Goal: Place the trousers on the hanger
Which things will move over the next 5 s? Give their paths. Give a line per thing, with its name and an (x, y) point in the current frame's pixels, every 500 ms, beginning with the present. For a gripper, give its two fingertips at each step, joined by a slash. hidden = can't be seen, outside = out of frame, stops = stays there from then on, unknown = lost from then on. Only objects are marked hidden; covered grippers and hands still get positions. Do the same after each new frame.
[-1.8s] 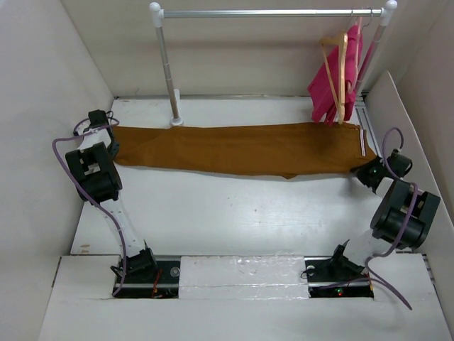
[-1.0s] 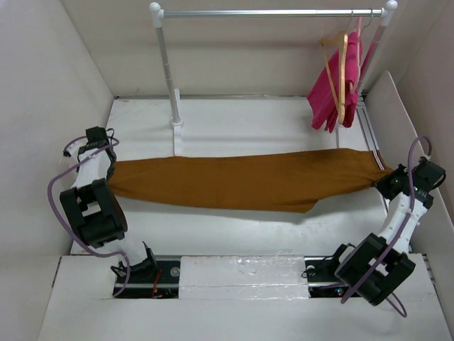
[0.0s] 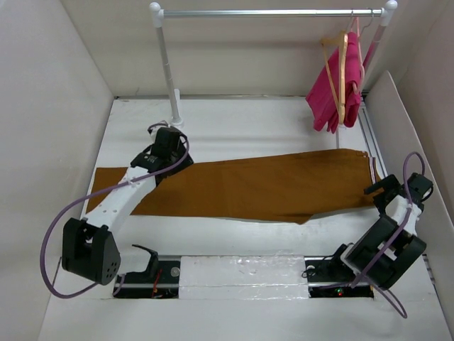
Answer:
brown trousers: (252, 188) (252, 188) (257, 187) (238, 192) (223, 184) (233, 165) (267, 155) (259, 163) (218, 182) (208, 202) (209, 201)
robot's left gripper: (180, 165)/(190, 160) (202, 178)/(211, 175) (230, 191)/(240, 191) (215, 158)/(226, 156) (188, 158)/(197, 155) (215, 194)/(224, 192) (274, 195)/(282, 195) (217, 151)/(225, 147) (135, 142)/(143, 135) (117, 145)/(125, 136) (173, 201)/(181, 196)
robot's right gripper: (366, 193)/(379, 213) (371, 191)/(374, 196) (386, 171)/(387, 173) (330, 168)/(331, 169) (261, 147)/(262, 147) (308, 99)/(309, 99) (347, 78)/(349, 78) (295, 91)/(297, 91) (188, 139)/(190, 138) (188, 181)/(194, 174) (274, 179)/(293, 172)

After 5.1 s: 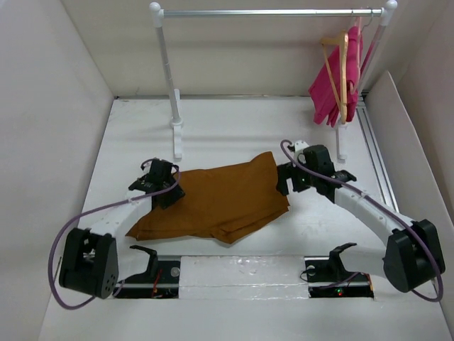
brown trousers: (209, 200) (204, 193) stops
wooden hanger: (336, 70) (336, 70) (336, 70) (336, 70) (337, 70) (337, 67) (327, 59) (319, 81) (292, 120) (281, 129) (281, 137)
robot's left gripper: (173, 201)/(181, 195) (166, 186)/(173, 180) (192, 157)/(194, 155) (224, 141)/(225, 141) (224, 158)/(228, 159) (221, 162)/(231, 162) (222, 150)/(238, 150) (246, 114)/(264, 113) (264, 119)/(284, 115) (272, 125)/(287, 121) (275, 127)/(280, 126)
robot's right gripper: (276, 187)/(294, 181) (285, 209)/(285, 209) (278, 172)/(286, 167) (354, 39)/(372, 32) (339, 80)/(354, 76) (338, 99)/(341, 98) (339, 87)/(341, 86) (331, 113)/(333, 112) (310, 155)/(312, 154) (301, 164)/(303, 163) (298, 170)/(301, 169)

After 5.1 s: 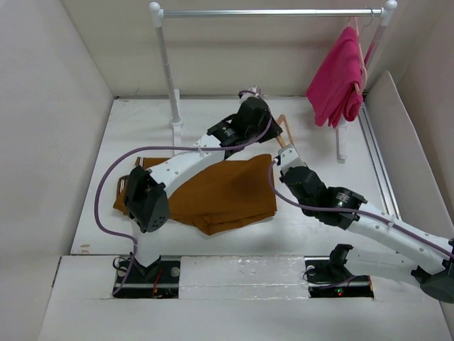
brown trousers: (204, 193) (204, 193) (204, 193) (204, 193) (207, 192) (225, 188) (247, 183) (248, 183) (246, 183) (249, 161) (251, 161)
wooden hanger: (282, 139) (279, 183) (282, 191) (280, 186) (277, 185) (268, 179) (250, 186) (243, 187) (236, 185) (246, 152) (248, 150)
robot's left gripper: (276, 131)/(280, 130) (271, 167)/(274, 166) (270, 179)/(273, 178) (266, 178)/(268, 177) (264, 178)/(267, 177) (259, 173)/(261, 172) (241, 176)/(243, 175) (237, 173)/(240, 173) (235, 169)/(238, 169) (242, 127)/(246, 127) (246, 124)/(249, 124)
robot's right gripper: (298, 173)/(302, 171) (286, 188)/(305, 173) (288, 183)/(288, 183) (271, 187)/(279, 184) (266, 184)/(272, 183) (288, 173)/(288, 173) (311, 164)/(311, 164) (312, 166)/(312, 166) (305, 167)/(318, 169) (274, 163)/(288, 150) (235, 165)/(246, 152)

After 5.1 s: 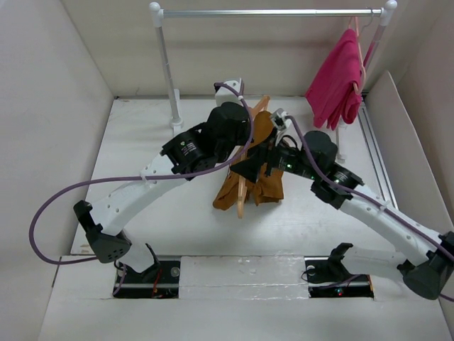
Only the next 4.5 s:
brown trousers: (251, 162) (253, 142) (260, 134) (290, 106) (308, 94) (309, 94) (310, 101) (309, 113) (315, 104) (304, 103)
wooden hanger: (248, 151) (252, 132) (259, 112) (295, 75) (318, 58) (321, 61) (324, 67) (328, 74) (330, 75) (316, 73)
robot's left gripper: (246, 124)/(250, 124) (243, 120)/(247, 119) (213, 80)/(246, 74) (187, 131)/(216, 125) (195, 149)/(222, 143) (197, 150)/(224, 143) (198, 150)/(224, 143) (197, 150)/(223, 143) (198, 140)/(226, 133) (193, 150)/(221, 145)
robot's right gripper: (230, 166)/(241, 153) (229, 162)/(231, 161) (237, 132)/(239, 132) (278, 76)/(279, 78) (293, 60)/(294, 63) (300, 62)/(301, 65) (303, 66)/(304, 68) (311, 59)/(318, 70) (336, 68)/(359, 79) (332, 133)/(345, 133)

